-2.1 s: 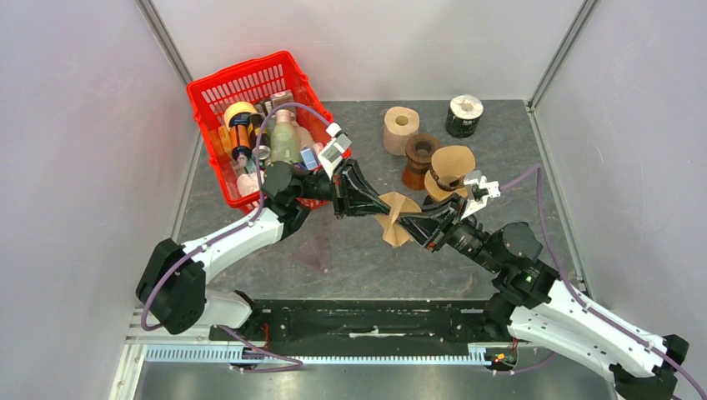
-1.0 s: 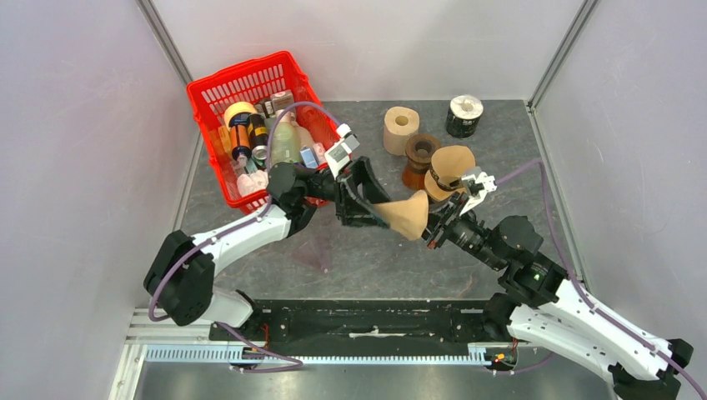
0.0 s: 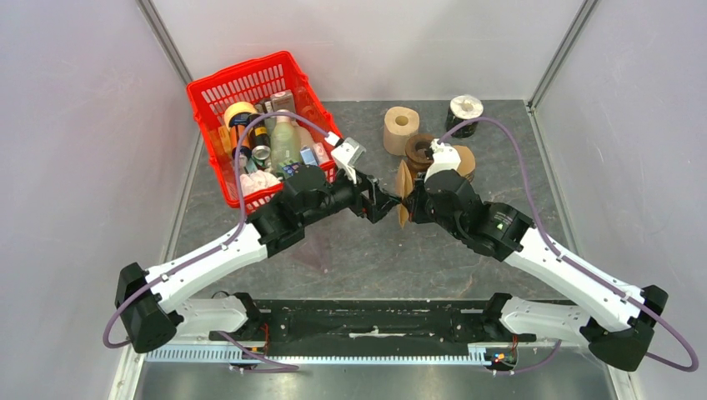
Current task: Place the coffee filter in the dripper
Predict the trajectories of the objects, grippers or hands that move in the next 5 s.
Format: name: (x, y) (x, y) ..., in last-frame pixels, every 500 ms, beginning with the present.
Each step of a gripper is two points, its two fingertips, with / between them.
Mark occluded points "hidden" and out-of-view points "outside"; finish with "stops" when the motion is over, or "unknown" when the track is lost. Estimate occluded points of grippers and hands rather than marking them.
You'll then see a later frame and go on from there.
brown paper coffee filter: (403, 193) (402, 193) (403, 192) (403, 191) (394, 191) (392, 191) (394, 193) (395, 196) (396, 199) (404, 210) (409, 220)
robot's left gripper: (379, 180)/(400, 196) (379, 179)/(405, 194) (383, 184)/(407, 202) (380, 187)/(402, 202) (376, 180)/(394, 190) (376, 179)/(376, 179) (376, 179)/(379, 181) (356, 167)/(384, 180) (346, 171)/(375, 184) (320, 213)/(348, 221) (293, 239)/(320, 242)
robot's right gripper: (405, 200)/(405, 200) (404, 199)/(404, 199) (406, 198)/(406, 198) (405, 199)/(405, 199) (395, 197)/(395, 197) (405, 197)/(405, 197) (414, 197)/(414, 197) (410, 182)/(410, 182) (405, 191)/(405, 191) (416, 218)/(416, 218) (416, 225)/(416, 225)

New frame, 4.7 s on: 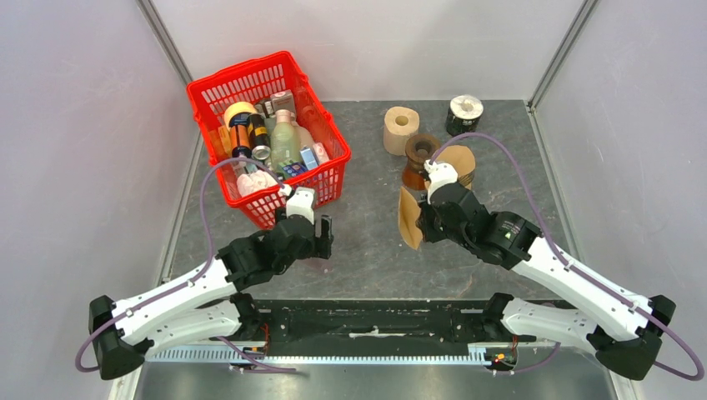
brown paper coffee filter: (410, 218) (409, 222) (410, 221) (427, 222) (454, 221) (462, 219) stops
clear pinkish dripper: (313, 251) (313, 251) (319, 255) (340, 229) (383, 188) (406, 146) (419, 124) (424, 133) (422, 144) (410, 159) (400, 170)
amber glass carafe: (420, 161) (420, 161) (420, 161) (420, 161) (420, 161) (420, 161) (420, 161) (419, 163) (416, 167) (406, 177) (397, 185)
robot's left gripper: (303, 231)/(331, 236) (296, 246)/(321, 249) (319, 257)/(331, 259) (335, 256)/(335, 256) (392, 192)/(392, 192) (414, 155)/(414, 155) (420, 144)/(420, 144) (423, 150)/(423, 150) (417, 159)/(417, 159) (404, 169)/(404, 169) (393, 182)/(393, 182)
robot's right gripper: (417, 222)/(417, 222) (416, 226)/(416, 226) (416, 225)/(416, 225) (420, 225)/(420, 225) (463, 226)/(463, 226) (469, 224)/(469, 224) stops

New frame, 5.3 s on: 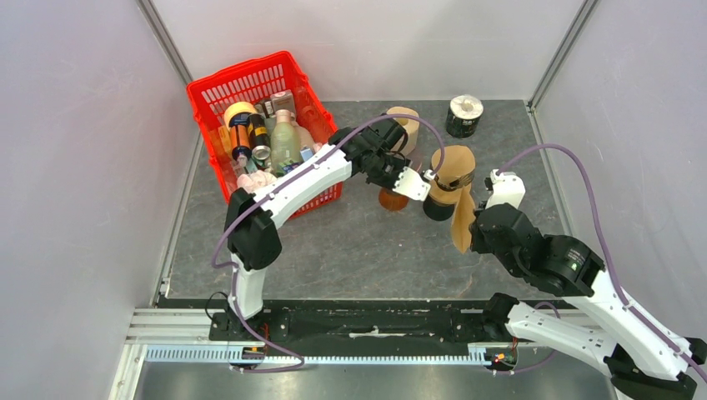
brown paper coffee filter: (462, 220) (461, 220) (461, 220) (461, 219) (464, 217) (466, 214) (464, 212) (460, 207) (440, 186) (419, 164) (403, 147)
robot's left gripper: (393, 184)/(393, 184) (394, 193)/(394, 193) (396, 198)/(396, 198) (394, 198)/(394, 198) (397, 193)/(397, 193) (392, 199)/(384, 208) (393, 196)/(381, 211) (400, 183)/(388, 202) (400, 164)/(388, 192) (361, 115)/(382, 144) (376, 117)/(399, 134)
robot's right gripper: (470, 226)/(470, 226) (469, 226)/(469, 226) (469, 226)/(469, 226) (469, 225)/(469, 225) (472, 223)/(472, 223) (472, 220)/(472, 220) (470, 218)/(470, 218) (469, 215)/(469, 215) (467, 206)/(467, 206) (443, 174)/(443, 174) (416, 153)/(416, 153)

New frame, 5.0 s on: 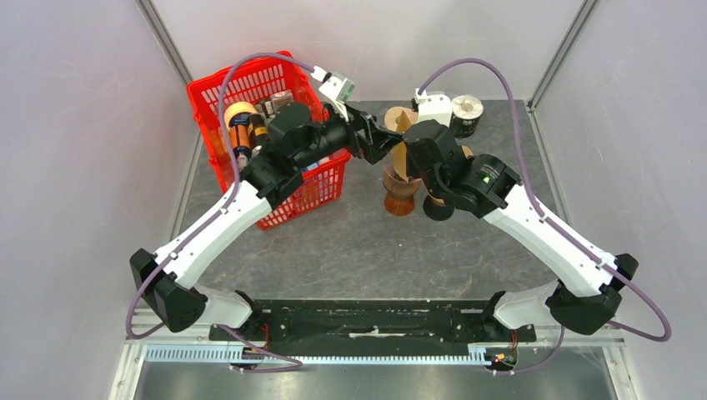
brown paper coffee filter: (402, 146) (400, 139) (397, 136) (400, 155) stops
robot's left gripper: (378, 119)/(402, 136) (380, 133)/(404, 144) (385, 137)/(385, 137) (383, 147)/(383, 147) (373, 150)/(394, 156) (353, 157)/(383, 166) (345, 157)/(374, 164) (344, 155)/(373, 163) (348, 154)/(376, 162) (349, 154)/(376, 161) (340, 157)/(368, 164)
robot's right gripper: (415, 151)/(415, 151) (412, 143)/(412, 143) (413, 144)/(413, 144) (419, 156)/(419, 156) (417, 167)/(417, 167) (417, 170)/(417, 170) (416, 168)/(416, 168) (417, 166)/(417, 166) (414, 162)/(422, 163) (415, 157)/(429, 158) (404, 141)/(412, 141)

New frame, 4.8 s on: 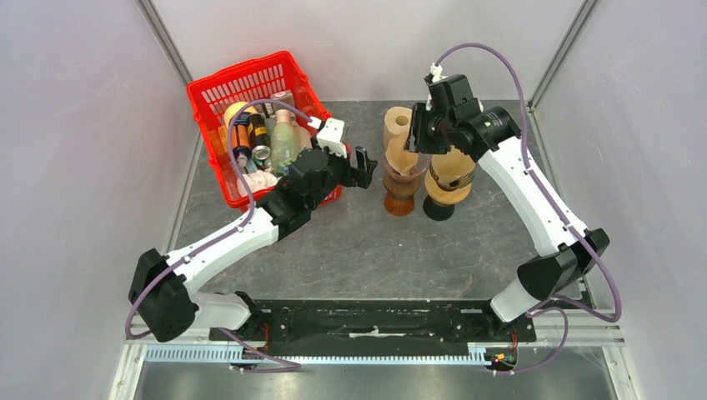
robot's left gripper: (347, 154)/(375, 162) (331, 161)/(360, 167) (328, 161)/(357, 167) (325, 162)/(355, 167) stops
robot's right gripper: (406, 146)/(418, 147) (401, 150)/(405, 150) (408, 159)/(410, 159) (405, 163)/(406, 162) (403, 168)/(404, 168) (404, 176)/(405, 176) (402, 180)/(404, 180) (398, 178)/(407, 177) stops

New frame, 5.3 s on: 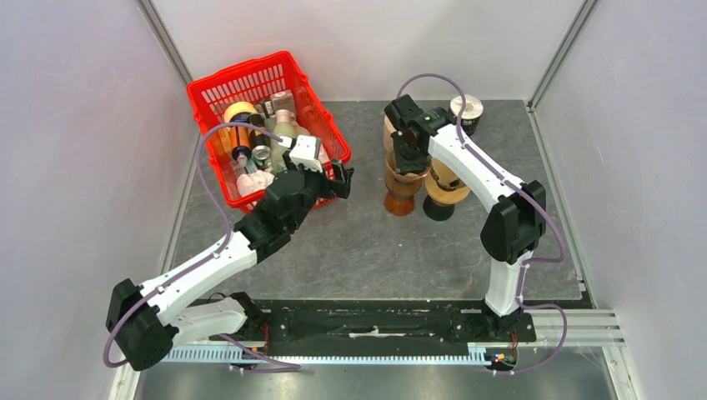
robot's left gripper: (321, 162)/(351, 168) (321, 162)/(351, 168) (325, 164)/(355, 171) (326, 176)/(354, 184) (316, 181)/(345, 188) (317, 183)/(346, 189) stops
robot's right gripper: (403, 173)/(411, 173) (407, 166)/(410, 165) (428, 147)/(451, 147) (497, 180)/(529, 197) (515, 184)/(546, 204) (461, 153)/(498, 161) (454, 151)/(469, 154) (451, 163)/(458, 164) (448, 176)/(453, 177) stops

